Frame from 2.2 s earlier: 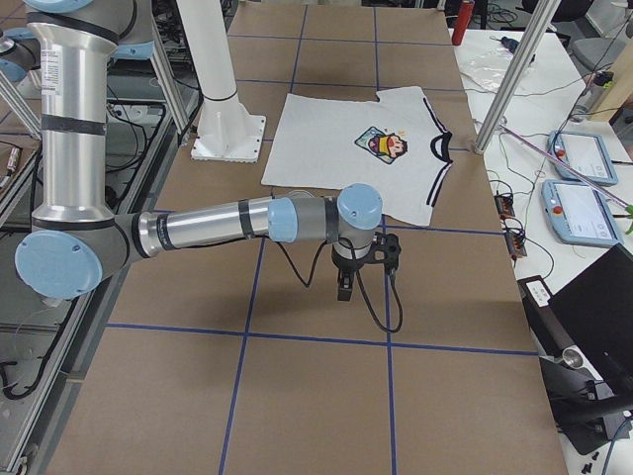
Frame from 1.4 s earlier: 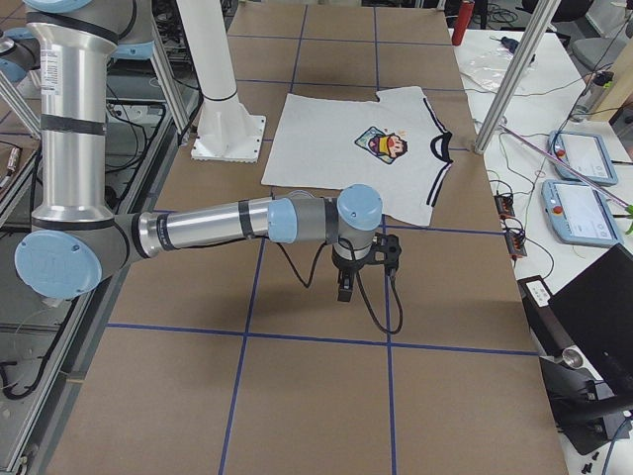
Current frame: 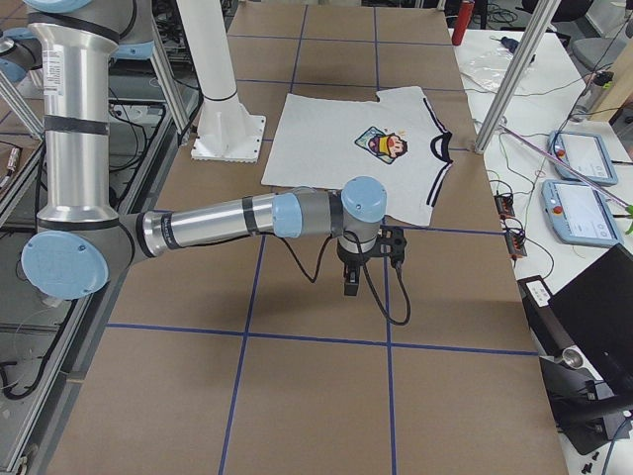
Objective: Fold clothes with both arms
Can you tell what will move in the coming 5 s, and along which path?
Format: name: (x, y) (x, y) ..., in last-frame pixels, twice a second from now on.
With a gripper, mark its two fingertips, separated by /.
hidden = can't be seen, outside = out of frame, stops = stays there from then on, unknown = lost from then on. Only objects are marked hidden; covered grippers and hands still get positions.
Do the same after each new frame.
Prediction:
robot's left gripper: outside outside outside outside outside outside/(378, 4) stops
robot's right gripper: (350, 258)/(349, 290) (350, 258)/(349, 290) (350, 258)/(348, 290) (349, 257)/(347, 288) (382, 230)/(381, 258) (418, 212)/(418, 238) (434, 209)/(431, 232) (434, 208)/(431, 230) (430, 210)/(427, 228) (429, 217)/(427, 229) (430, 219)/(430, 219)

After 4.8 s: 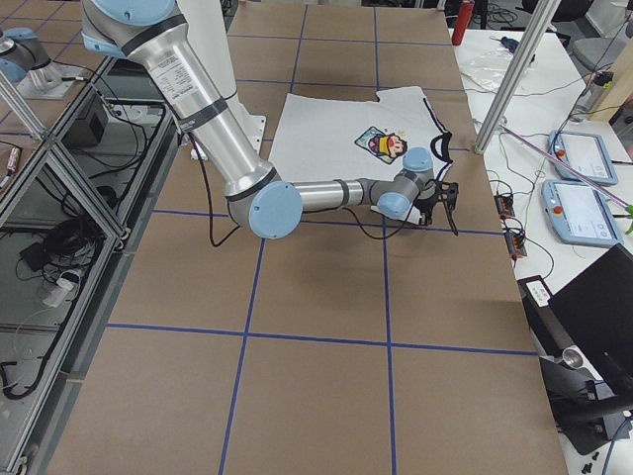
robot's left gripper: outside/(381, 5) outside/(381, 4) outside/(380, 3) outside/(380, 3) outside/(380, 3) outside/(383, 5) (389, 26)/(387, 32) (393, 48)/(392, 55) (408, 69)/(409, 77) (415, 80)/(416, 87) (416, 86)/(417, 90)
robot's right gripper: (429, 223)/(429, 223) (427, 193)/(427, 193) (421, 170)/(421, 170) (427, 173)/(427, 173) (432, 175)/(432, 176) (435, 169)/(432, 177) (427, 160)/(421, 181) (411, 178)/(406, 203) (400, 190)/(395, 216) (393, 187)/(389, 214) (392, 187)/(387, 214)

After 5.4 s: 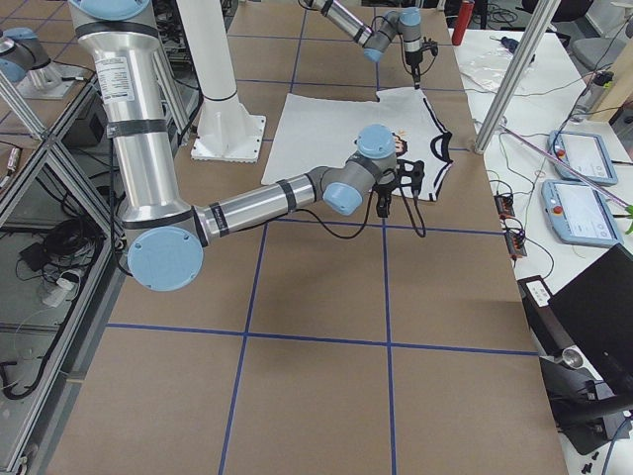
robot's left gripper: (416, 88)/(417, 90) (420, 84)/(420, 85) (417, 97)/(417, 97) (423, 110)/(423, 110) (424, 110)/(425, 113) (415, 105)/(417, 108) (400, 96)/(401, 98) stops
robot's right gripper: (391, 186)/(387, 213) (391, 185)/(387, 212) (392, 188)/(387, 216) (389, 195)/(384, 222) (390, 197)/(385, 224) (376, 194)/(369, 217) (330, 170)/(317, 189) (288, 161)/(273, 177) (272, 167)/(256, 181) (270, 172)/(256, 185) (270, 175)/(257, 186)

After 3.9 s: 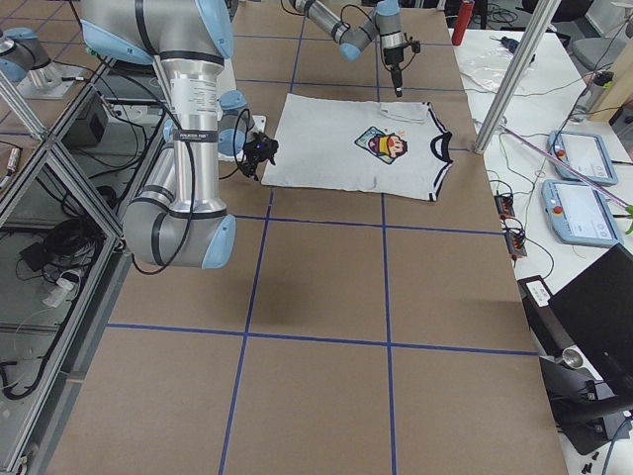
robot's left gripper: (398, 95)/(399, 97) (397, 95)/(399, 98) (397, 95)/(398, 98) (397, 94)/(398, 98) (384, 88)/(386, 89) (336, 80)/(339, 82) (305, 80)/(308, 84) (285, 88)/(288, 93) (277, 92)/(281, 98) stops
robot's right gripper: (273, 166)/(258, 180) (271, 171)/(256, 184) (270, 174)/(256, 187) (265, 181)/(263, 182) (263, 174)/(263, 175) (261, 176)/(260, 176) stops

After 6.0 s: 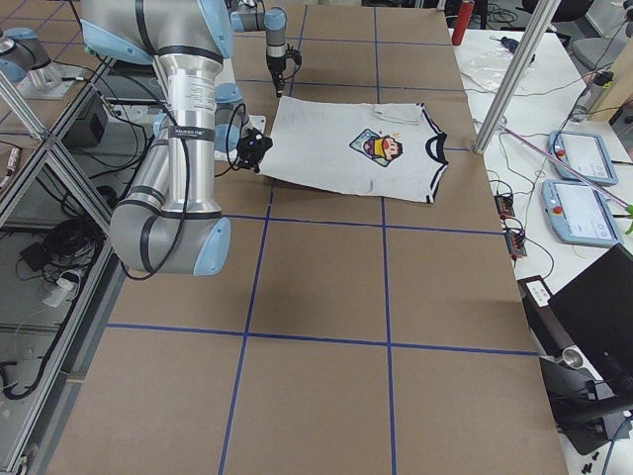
white printed t-shirt: (352, 147) (355, 147) (358, 147) (363, 148) (377, 149) (384, 149) stops
robot's left gripper: (279, 98)/(279, 98) (273, 83)/(273, 84) (276, 69)/(276, 69) (328, 72)/(328, 72) (379, 77)/(379, 77) (403, 79)/(403, 79) (411, 89)/(411, 89) (411, 92)/(411, 92) (412, 89)/(414, 91) (414, 86)/(416, 88) (415, 83)/(417, 85)
robot's right gripper: (258, 172)/(257, 172) (256, 171)/(256, 172) (268, 161)/(268, 161) (315, 153)/(315, 153) (361, 160)/(361, 161) (397, 171)/(397, 171) (409, 180)/(409, 180) (415, 187)/(414, 188) (421, 174)/(415, 184) (389, 173)/(380, 186) (369, 177)/(356, 190)

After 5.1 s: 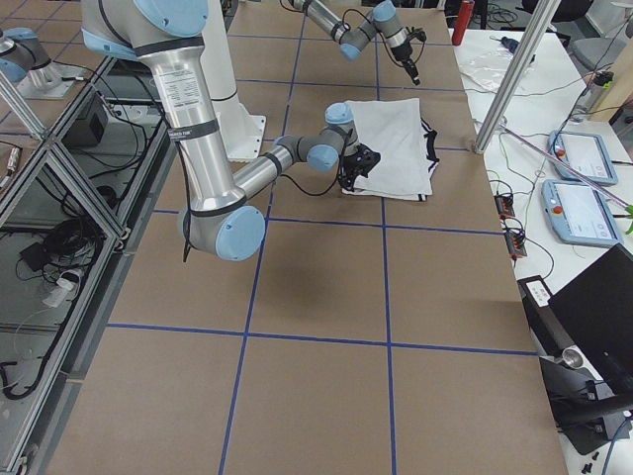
white printed t-shirt: (388, 149) (388, 149) (388, 149) (385, 150) (373, 155) (354, 158) (333, 162) (312, 164) (307, 165) stops
robot's left gripper: (416, 83)/(418, 85) (416, 83)/(418, 85) (415, 83)/(417, 85) (415, 83)/(417, 85) (411, 84)/(412, 85) (401, 82)/(403, 83) (389, 82)/(390, 82) (358, 89)/(361, 89) (331, 94)/(339, 95) (320, 106)/(328, 111) (317, 110)/(325, 116)
robot's right gripper: (366, 178)/(353, 191) (354, 181)/(342, 194) (349, 185)/(341, 193) (343, 188)/(342, 189) (320, 183)/(320, 184) (284, 178)/(284, 179) (259, 173)/(259, 173) (235, 167)/(234, 167) (231, 163)/(226, 167) (278, 158)/(261, 171) (303, 166)/(284, 181)

